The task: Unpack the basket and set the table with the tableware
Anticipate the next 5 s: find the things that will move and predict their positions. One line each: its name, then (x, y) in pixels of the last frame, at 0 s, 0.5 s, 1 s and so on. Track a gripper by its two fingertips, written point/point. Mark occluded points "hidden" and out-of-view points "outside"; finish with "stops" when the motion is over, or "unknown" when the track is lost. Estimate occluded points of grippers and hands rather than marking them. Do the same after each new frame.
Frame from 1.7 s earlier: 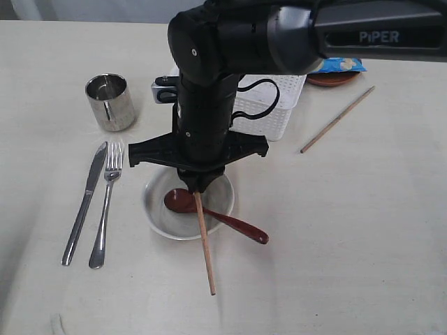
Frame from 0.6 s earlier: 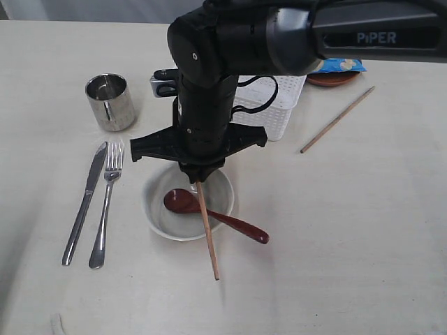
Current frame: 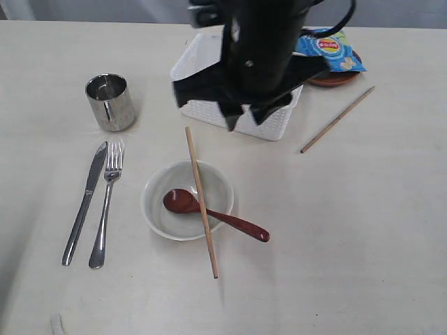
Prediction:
darker wooden chopstick: (338, 119) (338, 119) (338, 119) (338, 120) (339, 120) (369, 103) (304, 89) (214, 133) (175, 189) (175, 200) (183, 200)
robot's right gripper: (223, 126)/(251, 120) (365, 80)/(395, 77) (341, 102)/(364, 107) (328, 108)/(348, 115) (330, 122)/(350, 130) (353, 132)/(357, 132) (316, 53)/(321, 53) (180, 132)/(185, 131) (169, 192)/(174, 191) (170, 199)/(175, 199) (178, 194)/(183, 193)

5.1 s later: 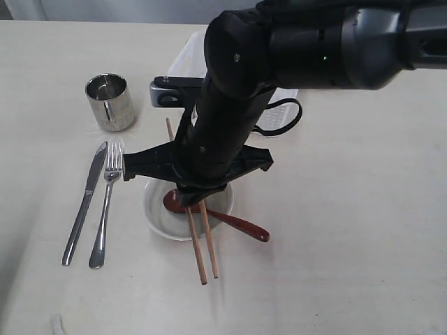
darker wooden chopstick: (186, 200) (184, 193) (184, 190) (185, 189) (186, 189) (188, 197) stops
robot's right gripper: (181, 197)/(186, 197) (181, 191)/(185, 190) (180, 188)/(185, 188) (182, 187)/(187, 187) (182, 188)/(187, 187) (173, 189)/(196, 186) (180, 180)/(202, 175) (149, 124)/(171, 118) (157, 141)/(195, 131) (164, 144)/(201, 137) (173, 141)/(191, 138)

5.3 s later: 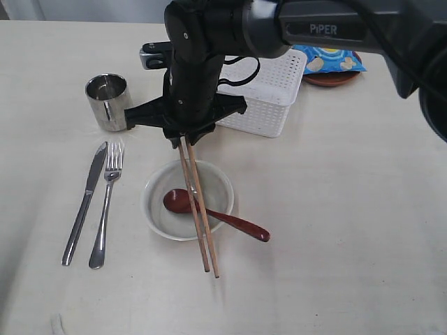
robot's right gripper: (173, 142)/(191, 139) (174, 143)/(191, 140) (174, 143)/(191, 139) (176, 142)/(190, 140) (166, 134)/(200, 126) (184, 147)/(204, 138) (164, 143)/(185, 133) (160, 108)/(172, 103) (165, 112)/(166, 112) (179, 116)/(179, 116) (177, 115)/(177, 115)

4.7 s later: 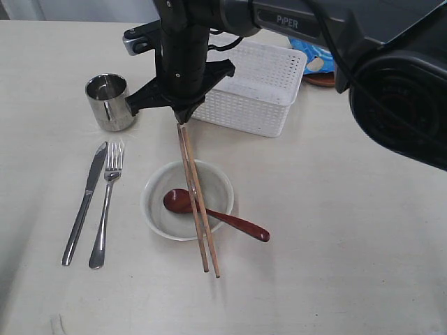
white plastic basket: (237, 84) (237, 84) (237, 84) (237, 84) (237, 84) (237, 84) (237, 84) (237, 84) (288, 43) (347, 7) (389, 38)
robot's right gripper: (181, 118)/(181, 118) (178, 119)/(178, 119) (180, 123)/(180, 123) (174, 101)/(174, 101) (240, 5)/(240, 5) outside (265, 30)/(282, 21) (250, 51)/(262, 43) (255, 22)/(256, 21) outside (438, 44)/(440, 44)

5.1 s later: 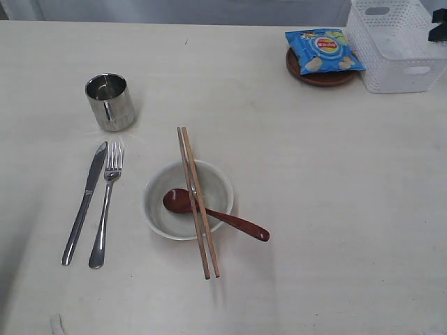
white plastic basket: (397, 44) (318, 44) (296, 53) (306, 62) (326, 76) (308, 74) (315, 73) stops
blue bag of chips: (323, 52) (245, 58) (215, 67) (210, 69) stops
brown wooden plate: (323, 64) (247, 72) (219, 81) (214, 82) stops
robot's right gripper: (425, 41)/(426, 41) (339, 35)/(341, 35) (312, 44)/(313, 44) (337, 53)/(338, 53) (363, 70)/(365, 71) (340, 71)/(342, 71) (349, 71)/(350, 71) (339, 69)/(358, 70) outside outside outside

